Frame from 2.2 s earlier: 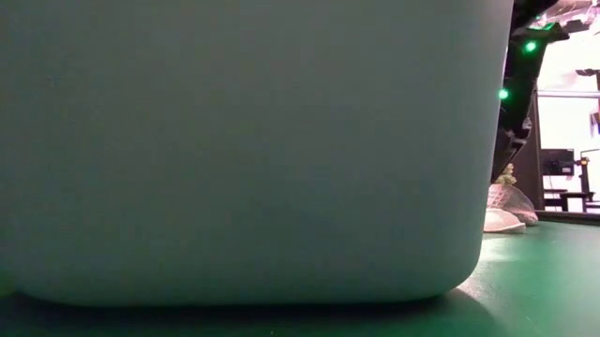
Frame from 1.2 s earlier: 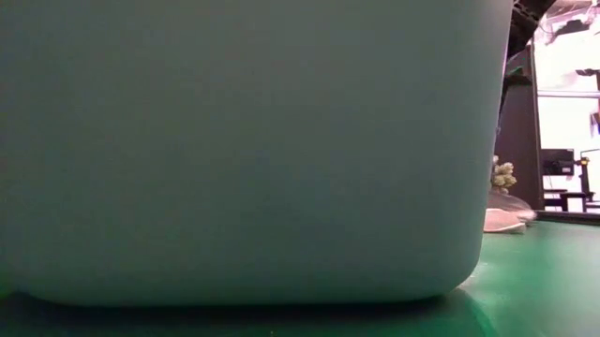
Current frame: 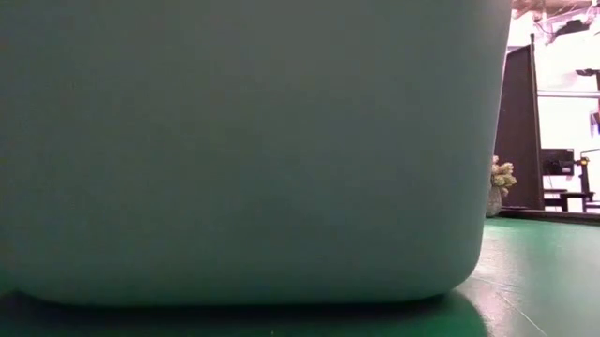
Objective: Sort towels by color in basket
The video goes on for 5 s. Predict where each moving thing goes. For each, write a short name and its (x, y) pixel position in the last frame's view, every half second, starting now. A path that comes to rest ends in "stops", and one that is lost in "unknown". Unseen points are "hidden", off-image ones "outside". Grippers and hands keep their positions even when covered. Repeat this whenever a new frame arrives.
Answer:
brown towel: hidden hidden (499, 48) (504, 75) (502, 87) (509, 102) (511, 105) hidden hidden hidden hidden

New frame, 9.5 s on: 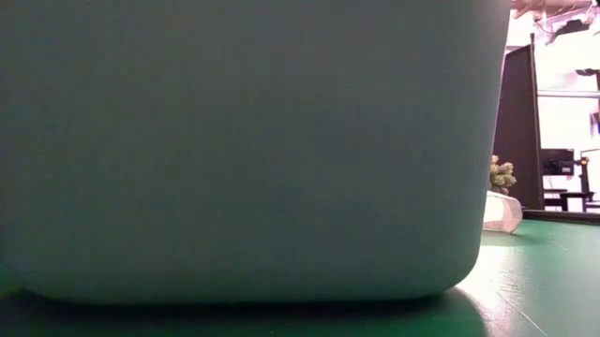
brown towel: hidden hidden hidden hidden hidden (523, 191) (506, 187) (503, 178) (498, 194) (492, 214) (492, 214)
white towel: (489, 213) (489, 213) (489, 213) (489, 213) (489, 213) hidden hidden (589, 231) (590, 228) (591, 224) (574, 222)

